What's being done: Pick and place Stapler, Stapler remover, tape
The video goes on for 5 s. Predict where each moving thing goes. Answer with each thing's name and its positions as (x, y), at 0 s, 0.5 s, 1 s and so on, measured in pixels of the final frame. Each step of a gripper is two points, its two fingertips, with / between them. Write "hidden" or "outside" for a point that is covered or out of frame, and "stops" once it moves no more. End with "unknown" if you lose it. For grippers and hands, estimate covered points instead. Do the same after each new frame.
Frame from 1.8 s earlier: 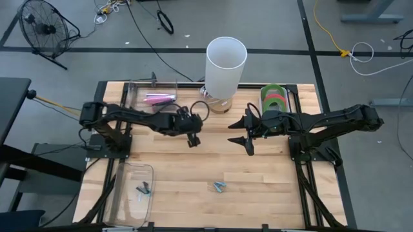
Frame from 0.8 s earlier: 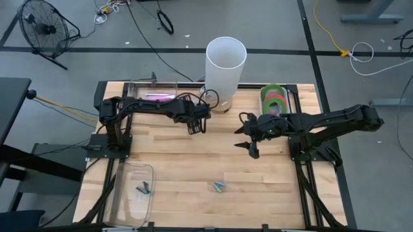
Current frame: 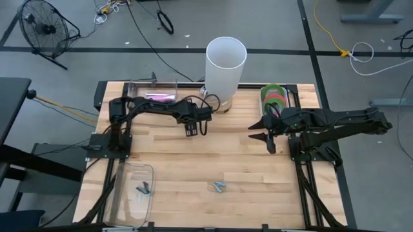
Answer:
robot's left gripper: (190, 112)/(191, 121) (184, 110)/(187, 123) (186, 113)/(189, 125) (186, 113)/(189, 125) (184, 116)/(187, 127) (185, 119)/(187, 125) (186, 121)/(186, 122) (185, 122)/(185, 122) (181, 123)/(181, 123) (181, 121)/(181, 121) (172, 142)/(172, 142)

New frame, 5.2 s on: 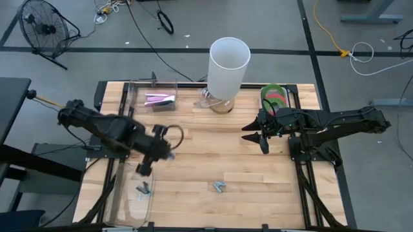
white staple remover: (168, 155) (148, 183) hidden hidden hidden hidden hidden (135, 207) stops
robot's left gripper: (166, 154)/(165, 154) (149, 179)/(148, 180) (138, 196)/(137, 196) (130, 202)/(129, 202) (130, 202)/(129, 203) (132, 201)/(127, 206) (141, 195)/(136, 201) (162, 174)/(157, 181) (187, 147)/(185, 155) (193, 147)/(192, 155) (203, 149)/(201, 157)

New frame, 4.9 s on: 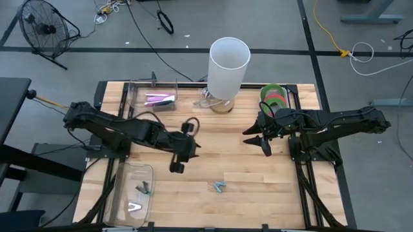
robot's left gripper: (200, 148)/(199, 156) (217, 148)/(215, 157) (217, 156)/(213, 169) (218, 172)/(212, 183) (222, 181)/(215, 193) (222, 183)/(215, 194) (223, 178)/(217, 190) (222, 181)/(216, 191) (223, 183)/(221, 188) (222, 185)/(222, 186) (225, 184)/(225, 185)

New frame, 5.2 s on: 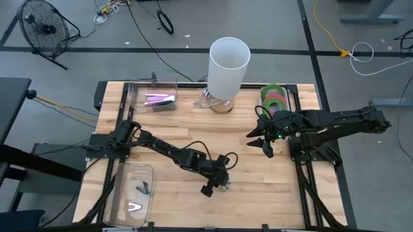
robot's left gripper: (227, 181)/(225, 184) (231, 182)/(226, 190) (229, 187)/(224, 196) (228, 187)/(224, 194) (227, 183)/(223, 190) (225, 189)/(222, 195) (225, 188)/(224, 190) (225, 190)/(225, 190) (225, 188)/(225, 188) (215, 185)/(215, 185) (203, 177)/(203, 177)
robot's right gripper: (247, 144)/(247, 137) (249, 145)/(248, 138) (261, 142)/(260, 134) (266, 140)/(265, 132) stops

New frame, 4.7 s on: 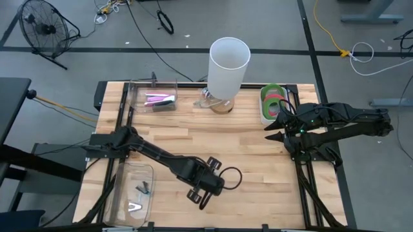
robot's left gripper: (213, 182)/(212, 182) (194, 172)/(194, 172) (168, 168)/(168, 168) (148, 181)/(148, 181) (131, 191)/(131, 191) (126, 193)/(125, 193) (130, 190)/(128, 194) (159, 170)/(158, 174) (172, 154)/(172, 154) (183, 144)/(183, 144) (184, 135)/(184, 135)
robot's right gripper: (265, 138)/(265, 130) (265, 137)/(264, 130) (264, 135)/(264, 128) (262, 136)/(262, 129) (258, 138)/(259, 131) (257, 138)/(258, 130) (257, 138)/(258, 130) (257, 137)/(258, 130) (257, 134)/(257, 130) stops

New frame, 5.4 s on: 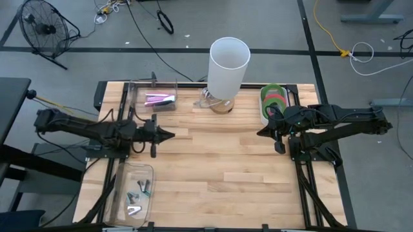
robot's left gripper: (176, 135)/(176, 135) (168, 135)/(168, 135) (168, 138)/(168, 139) (168, 138)/(168, 138) (168, 132)/(168, 133) stops
robot's right gripper: (257, 135)/(257, 134) (257, 134)/(257, 134) (257, 134)/(257, 134) (256, 134)/(256, 133) (255, 133)/(255, 133) (251, 130)/(251, 130) (241, 143)/(241, 143) (251, 147)/(251, 147) (255, 145)/(255, 145) (258, 142)/(258, 142) (259, 139)/(259, 139)

